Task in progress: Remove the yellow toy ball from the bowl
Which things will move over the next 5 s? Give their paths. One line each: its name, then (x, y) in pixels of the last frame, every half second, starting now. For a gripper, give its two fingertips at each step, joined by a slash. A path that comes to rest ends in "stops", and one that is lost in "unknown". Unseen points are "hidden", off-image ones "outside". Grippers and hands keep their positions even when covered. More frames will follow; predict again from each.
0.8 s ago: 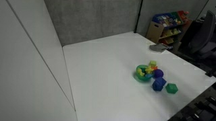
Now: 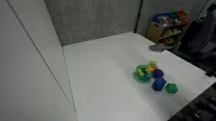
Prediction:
yellow spiky toy ball: (149, 70) (149, 70) (149, 70) (149, 70) (149, 70) (149, 70) (149, 70) (149, 70) (149, 70) (150, 68) (151, 63)
gripper: outside/(210, 13) (202, 22)/(188, 23) (189, 35)/(176, 37) (178, 45)/(167, 48) (167, 53)/(157, 56) (159, 59)/(150, 62) (156, 62)/(148, 66) (152, 65)/(146, 69) (149, 65)/(147, 67) (150, 65)/(149, 65) (149, 59)/(149, 60)

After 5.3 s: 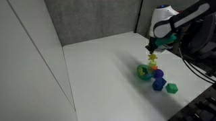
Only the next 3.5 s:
yellow spiky toy ball: (153, 57) (162, 54) (172, 58) (166, 60) (160, 62) stops
gripper: (152, 54)/(151, 54) (162, 50)/(161, 50) (172, 54)/(171, 55) (176, 54)/(169, 56) (174, 49)/(164, 52) (176, 45)/(166, 49) (182, 36)/(173, 39) (199, 23)/(188, 25)

